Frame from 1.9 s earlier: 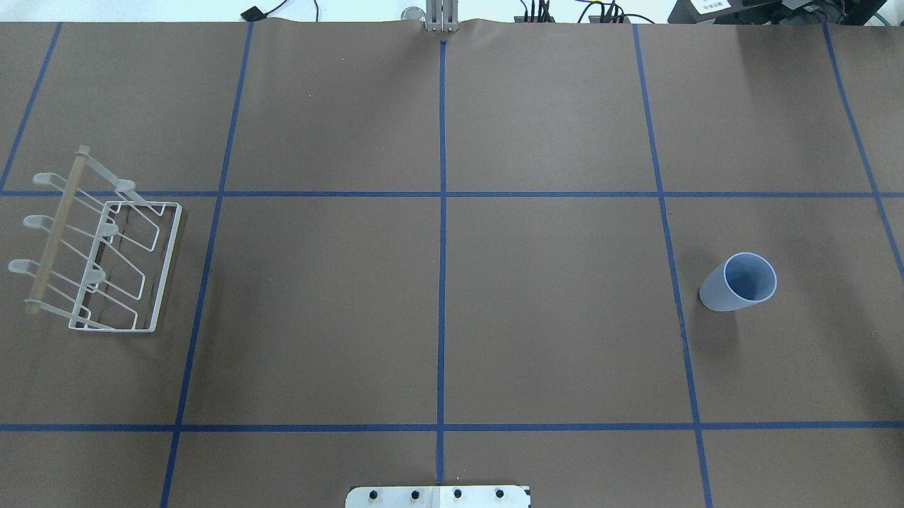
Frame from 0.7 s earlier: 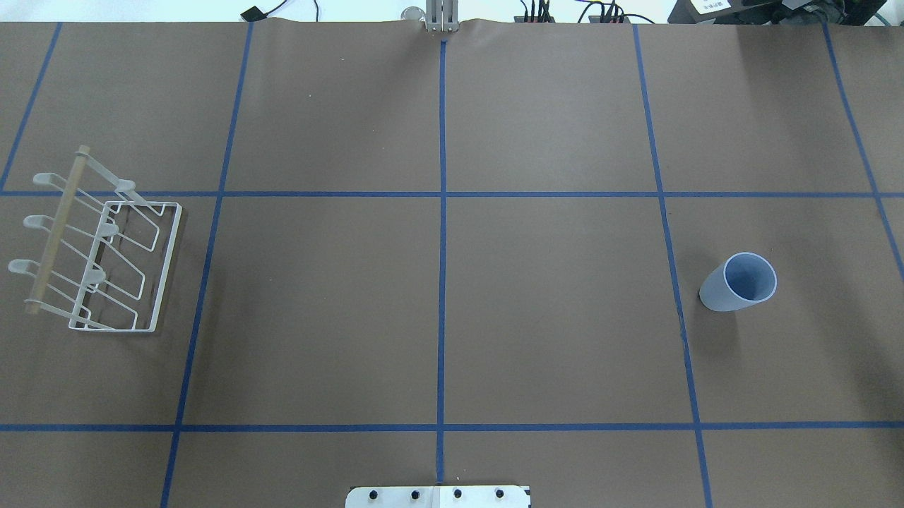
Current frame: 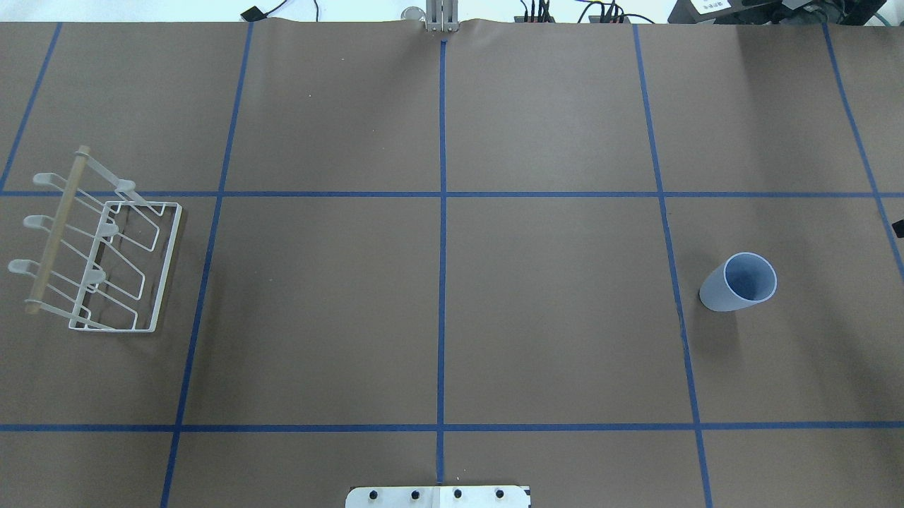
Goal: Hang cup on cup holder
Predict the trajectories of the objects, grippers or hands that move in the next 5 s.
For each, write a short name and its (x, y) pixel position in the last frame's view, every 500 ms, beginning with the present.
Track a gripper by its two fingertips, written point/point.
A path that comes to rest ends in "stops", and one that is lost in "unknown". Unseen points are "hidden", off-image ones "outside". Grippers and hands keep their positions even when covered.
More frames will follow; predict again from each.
light blue cup: (739, 282) (739, 282) (739, 282) (739, 282) (739, 283) (740, 283) (738, 288) (735, 257) (682, 199) (642, 158) (611, 127)
robot's left gripper: outside outside outside outside outside outside outside outside outside outside (12, 136)/(61, 139)
robot's right gripper: (851, 238)/outside (796, 261)/(848, 256) (766, 277)/(819, 270) (755, 286)/(808, 277) (756, 287)/(808, 279) (757, 291)/(791, 286) (764, 293)/(766, 292) (765, 260)/(767, 260) (705, 209)/(708, 210) (668, 179)/(671, 181) (629, 151)/(632, 154)

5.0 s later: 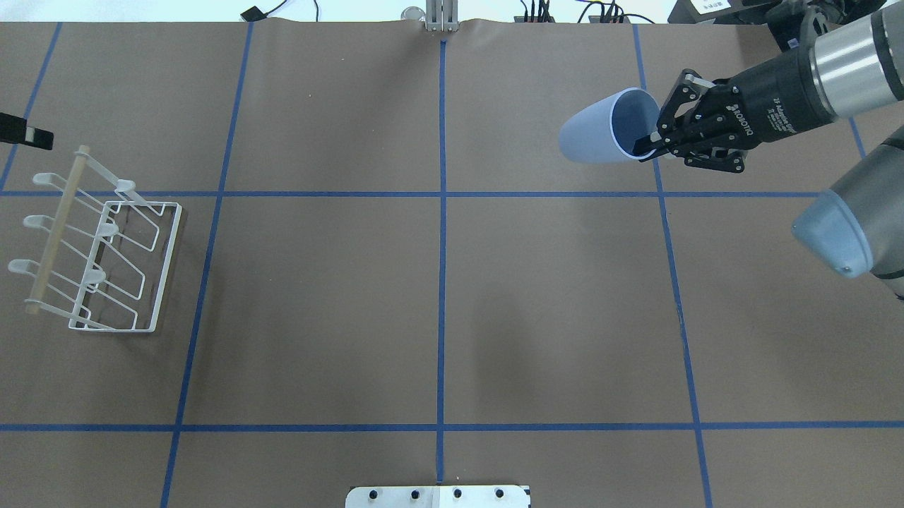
light blue cup: (610, 127) (577, 144) (544, 161) (510, 178) (491, 182) (473, 185) (458, 190) (444, 206) (451, 208) stops
robot's left gripper: (13, 136)/(62, 138) (128, 150)/(171, 131) (232, 167)/(272, 135) (299, 188)/(330, 144) (327, 183)/(355, 129) (357, 192)/(367, 120) (388, 205)/(391, 126) (403, 225)/(405, 147) (407, 243)/(406, 165) (411, 241)/(403, 161) (414, 246)/(406, 167)
robot's right gripper: (629, 151)/(631, 153) (586, 154)/(588, 157) (561, 181)/(562, 183) (542, 206)/(544, 208) (500, 234)/(501, 237) (493, 229)/(493, 233) (487, 228)/(487, 232) (474, 245)/(474, 249) (480, 246)/(480, 250) (488, 247)/(488, 252) (488, 251)/(488, 255)

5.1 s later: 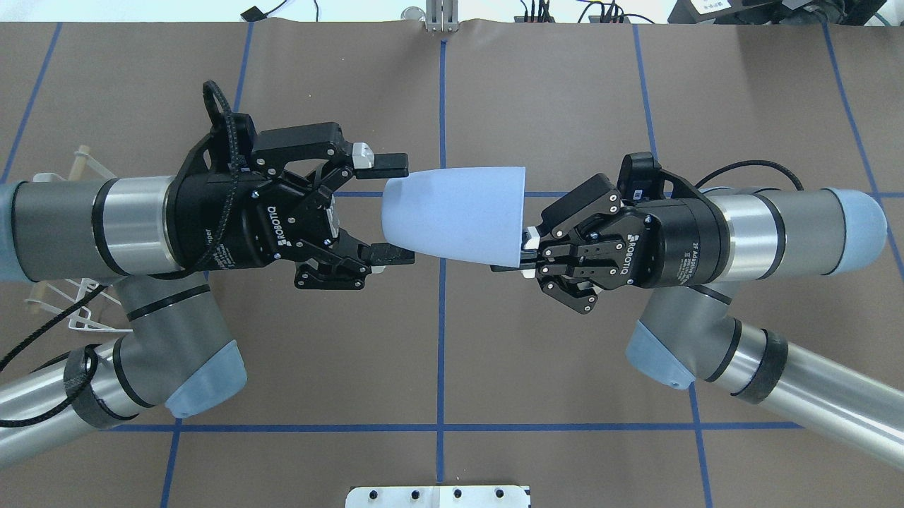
light blue cup: (455, 216) (456, 218) (457, 219) (420, 185) (319, 128) (235, 98) (158, 77) (117, 110) (94, 139) (99, 148) (103, 157)
robot's left gripper: (415, 246)/(407, 167) (427, 244)/(421, 181) (427, 247)/(422, 188) (385, 203)/(376, 147) (294, 143)/(296, 103) (184, 87)/(202, 59) (111, 74)/(146, 58) (68, 106)/(114, 102) (50, 121)/(99, 125) (55, 122)/(103, 127) (70, 138)/(118, 143)
robot's right gripper: (487, 254)/(487, 258) (486, 255)/(486, 259) (508, 198)/(500, 257) (568, 154)/(549, 222) (623, 172)/(619, 202) (670, 165)/(685, 177) (721, 145)/(752, 144) (776, 128)/(816, 120) (814, 141)/(861, 130) (849, 156)/(900, 141) (853, 162)/outside

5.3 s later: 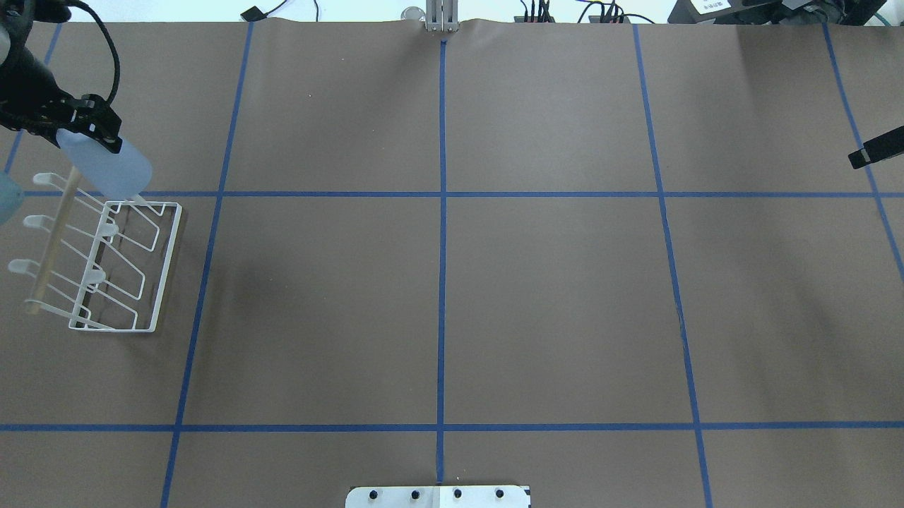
light blue cup: (106, 162) (114, 175) (125, 188) (134, 193) (143, 198) stops
robot's left gripper: (71, 143)/(118, 148) (81, 154)/(128, 159) (94, 171)/(138, 176) (98, 181)/(142, 187) (100, 187)/(145, 192) (91, 176)/(150, 184) (7, 131)/(68, 148) outside outside outside outside
robot's right gripper: (854, 162)/outside (855, 165)/outside (857, 164)/outside (858, 163)/outside (858, 164)/outside (862, 160)/outside (903, 146)/outside outside outside stops

